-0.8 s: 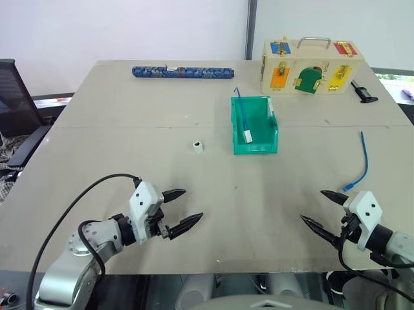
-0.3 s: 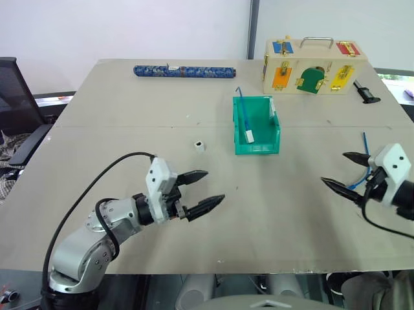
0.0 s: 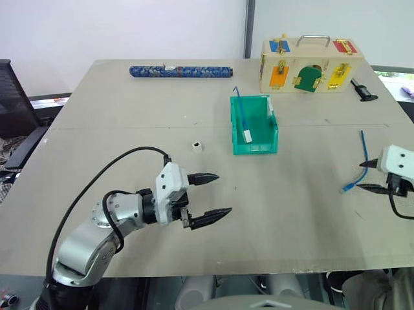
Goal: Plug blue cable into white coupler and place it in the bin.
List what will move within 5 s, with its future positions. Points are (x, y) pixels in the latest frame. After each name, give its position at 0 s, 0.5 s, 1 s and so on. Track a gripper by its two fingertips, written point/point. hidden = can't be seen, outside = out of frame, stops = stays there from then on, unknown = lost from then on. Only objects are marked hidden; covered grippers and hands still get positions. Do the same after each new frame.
blue cable: (365, 166) (366, 167) (323, 165) (298, 169) (288, 170) (288, 173) (301, 136) (305, 125) (307, 122) (307, 124) (303, 128)
left gripper: (220, 176)/(232, 208) (222, 180)/(234, 213) (212, 179)/(226, 207) (217, 174)/(230, 201) (234, 169)/(245, 194) (252, 178)/(256, 188) (260, 148)/(262, 155) (259, 139)/(262, 146) (257, 137)/(260, 146) (214, 133)/(224, 144) (187, 139)/(200, 150)
right gripper: (359, 165)/(355, 185) (343, 183)/(343, 187) (292, 174)/(293, 178) (271, 174)/(272, 197) (293, 180)/(283, 209) (318, 182)/(296, 205) (291, 159)/(275, 166) (275, 147)/(264, 149) (265, 139)/(259, 141) (261, 139)/(257, 141) (259, 144)/(256, 146)

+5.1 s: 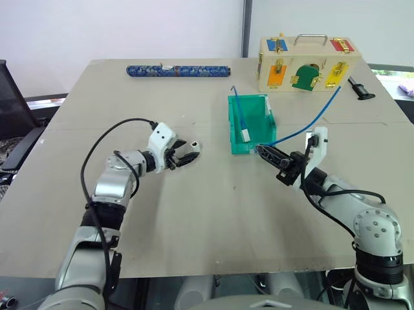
blue cable: (301, 129) (310, 124) (265, 116) (242, 123) (241, 122) (236, 126) (227, 130) (218, 134) (213, 136) (210, 137) (218, 121)
white coupler: (195, 147) (208, 151) (232, 178) (238, 184) (238, 184) (238, 184) (238, 184) (238, 185) (238, 185) (237, 184) (247, 162)
left gripper: (187, 141)/(200, 152) (207, 150)/(213, 156) (235, 176)/(237, 183) (241, 182)/(243, 190) (241, 182)/(243, 189) (240, 182)/(242, 189) (240, 182)/(242, 189) (240, 183)/(242, 190) (240, 183)/(242, 190) (239, 182)/(242, 189) (241, 153)/(249, 161)
right gripper: (259, 145)/(256, 147) (264, 146)/(260, 148) (246, 159)/(245, 164) (239, 168)/(238, 174) (238, 169)/(237, 175) (237, 172)/(236, 179) (236, 175)/(235, 181) (235, 176)/(235, 182) (239, 163)/(237, 177) (249, 129)/(242, 162) (283, 139)/(264, 168)

